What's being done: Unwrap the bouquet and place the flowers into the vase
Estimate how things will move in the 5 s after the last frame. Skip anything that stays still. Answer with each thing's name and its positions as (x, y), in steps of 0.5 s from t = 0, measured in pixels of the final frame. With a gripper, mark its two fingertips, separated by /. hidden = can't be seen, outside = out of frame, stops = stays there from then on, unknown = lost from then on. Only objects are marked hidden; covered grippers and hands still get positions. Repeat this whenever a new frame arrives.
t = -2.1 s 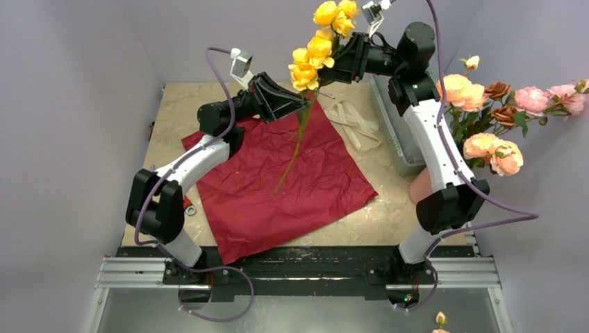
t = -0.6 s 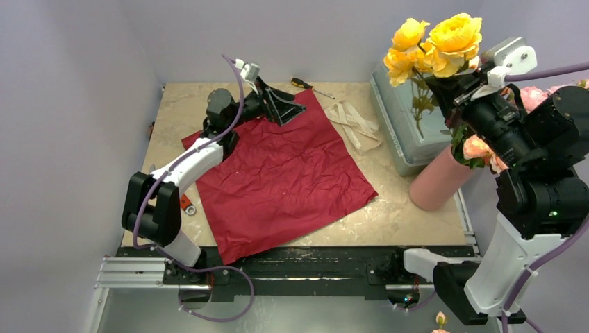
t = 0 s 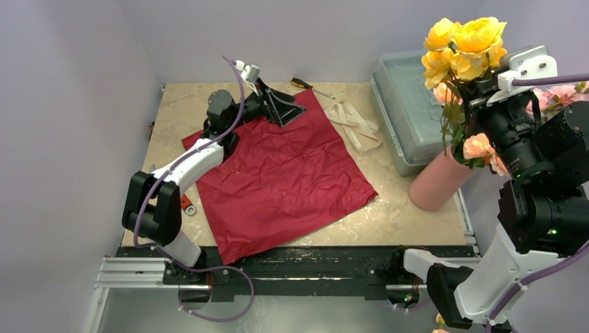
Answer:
yellow rose stem: (462, 66) (470, 60) (484, 61) (486, 63) (488, 65) (501, 59) (521, 52) (531, 53) (536, 52) stops
robot's right gripper: (464, 81)/(466, 81) (466, 75)/(468, 74) (477, 75)/(479, 75) (479, 87)/(481, 87) (479, 89)/(480, 88) (502, 69)/(503, 69) (511, 78)/(513, 78) (525, 63)/(527, 64) (537, 57)/(538, 58) (520, 73)/(521, 74) (541, 50)/(542, 51)

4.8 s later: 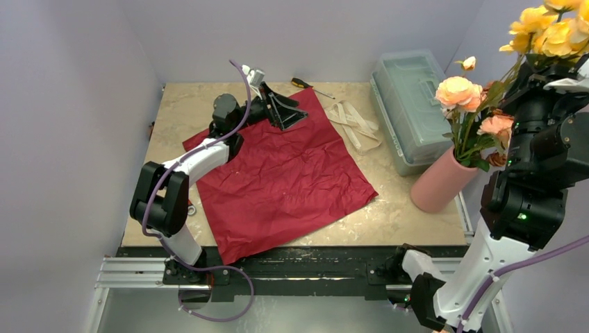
yellow rose stem: (540, 53) (539, 55) (537, 59) (526, 74) (509, 90) (493, 103) (486, 107) (482, 111) (482, 113) (482, 116) (484, 119)
robot's left gripper: (298, 103)/(307, 113) (299, 103)/(307, 113) (299, 104)/(307, 114) (299, 105)/(307, 114) (298, 106)/(307, 115) (297, 108)/(307, 115) (294, 115)/(306, 120) (293, 116)/(306, 121) (292, 116)/(305, 121) (290, 118)/(304, 122) (277, 124)/(294, 130)
robot's right gripper: (531, 61)/(533, 61) (541, 56)/(543, 56) (529, 72)/(531, 73) (523, 94)/(524, 94) (492, 116)/(493, 117) (481, 131)/(482, 131) (475, 135)/(477, 135) (463, 137)/(477, 142) (447, 137)/(481, 147) (439, 152)/(479, 159) (417, 168)/(454, 164)

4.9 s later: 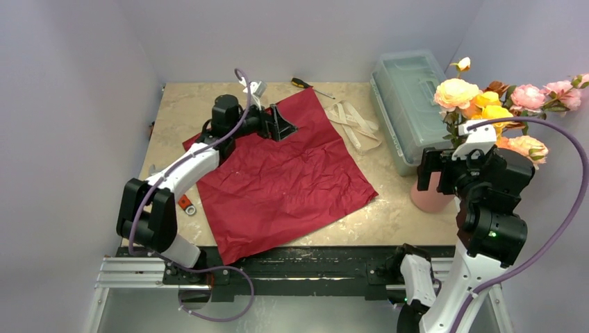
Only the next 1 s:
robot's left gripper: (281, 122)/(297, 128) (229, 123)/(251, 126) (210, 137)/(234, 138)
robot's right gripper: (420, 166)/(458, 164) (404, 173)/(435, 162) (371, 166)/(396, 149)

